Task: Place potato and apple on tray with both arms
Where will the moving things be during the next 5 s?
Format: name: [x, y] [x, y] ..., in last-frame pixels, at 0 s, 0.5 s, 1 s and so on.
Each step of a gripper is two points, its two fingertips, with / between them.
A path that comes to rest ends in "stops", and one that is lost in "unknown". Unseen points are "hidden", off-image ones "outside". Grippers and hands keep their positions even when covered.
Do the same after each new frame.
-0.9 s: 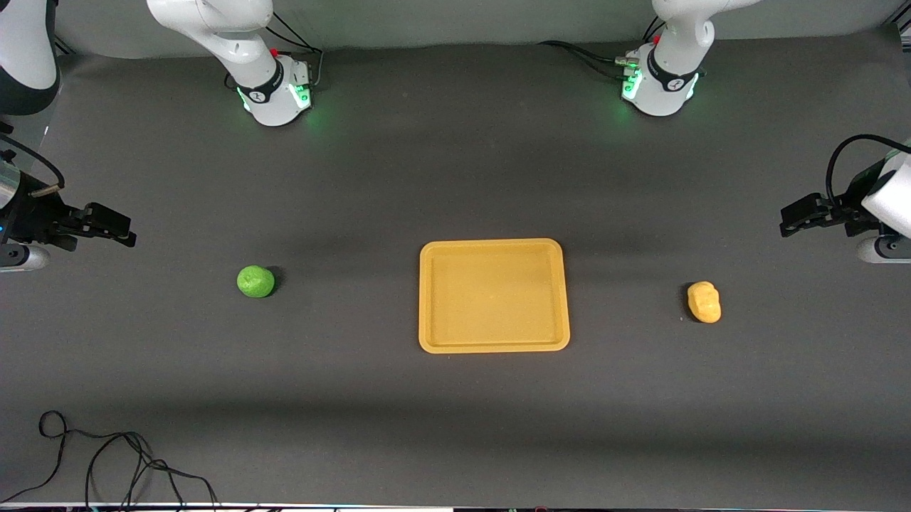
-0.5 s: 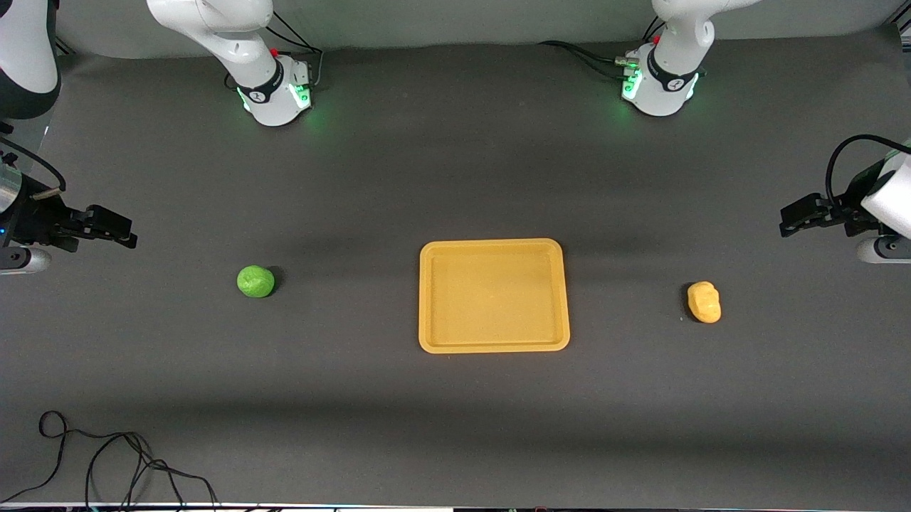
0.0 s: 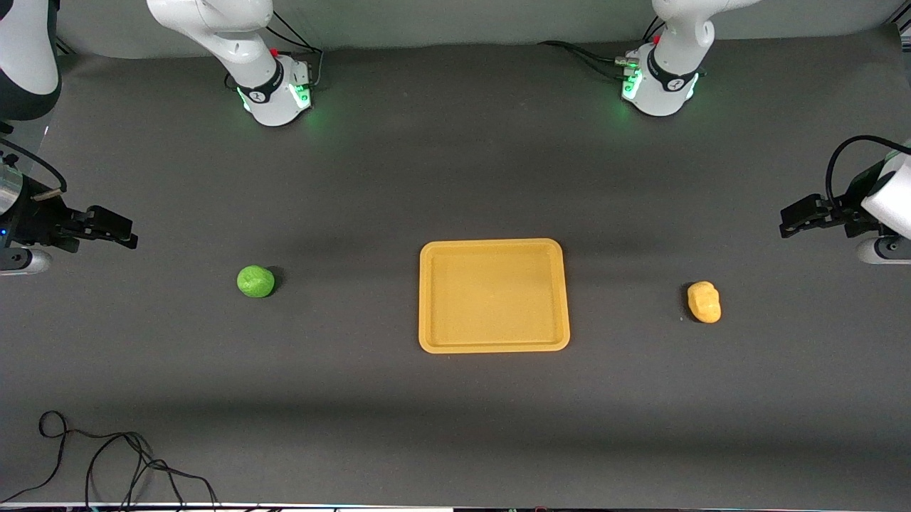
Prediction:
green apple: [255, 280] [255, 280] [255, 280] [255, 280] [255, 280] [255, 280] [255, 280] [254, 280] [245, 281] [274, 286] [325, 292]
yellow potato: [703, 302] [703, 302] [703, 302] [703, 302] [703, 302] [681, 294] [633, 277] [588, 262] hidden hidden hidden
robot's left gripper: [785, 232]/[846, 232] [781, 268]/[838, 268] [736, 313]/[779, 312] [705, 309]/[745, 310] [691, 307]/[729, 309] [695, 307]/[716, 308] [681, 287]/[704, 287] [573, 268]/[596, 266] [532, 281]/[553, 278] [532, 284]/[553, 282] [529, 287]/[559, 283]
robot's right gripper: [80, 247]/[134, 244] [84, 249]/[138, 246] [96, 251]/[149, 247] [134, 285]/[182, 280] [215, 303]/[255, 295] [238, 306]/[275, 300] [240, 297]/[276, 290] [240, 293]/[271, 285] [238, 292]/[264, 286] [219, 298]/[248, 291] [271, 305]/[300, 302]

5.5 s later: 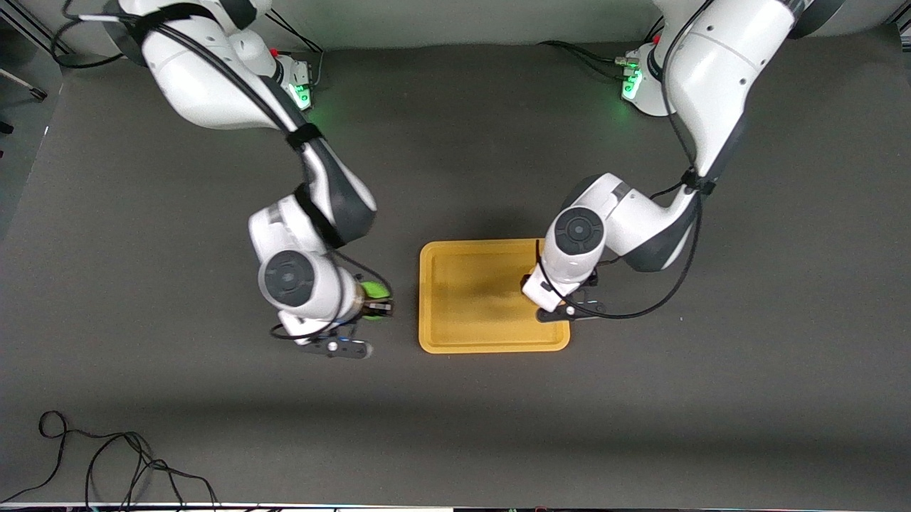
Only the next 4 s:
green apple: [372, 299] [450, 304] [480, 300] stops
robot's left gripper: [535, 292]/[576, 287] [612, 270]/[660, 267] [760, 234]/[817, 231] [791, 209]/[850, 209] [804, 193]/[865, 191] [795, 201]/[854, 199] [788, 203]/[848, 203] [780, 205]/[840, 206] [781, 205]/[841, 206]
robot's right gripper: [353, 308]/[381, 312] [455, 306]/[480, 312] [468, 308]/[492, 315] [459, 295]/[483, 303] [454, 293]/[490, 305] [328, 304]/[374, 309] [206, 275]/[255, 276] [173, 252]/[224, 249] [131, 247]/[183, 246]

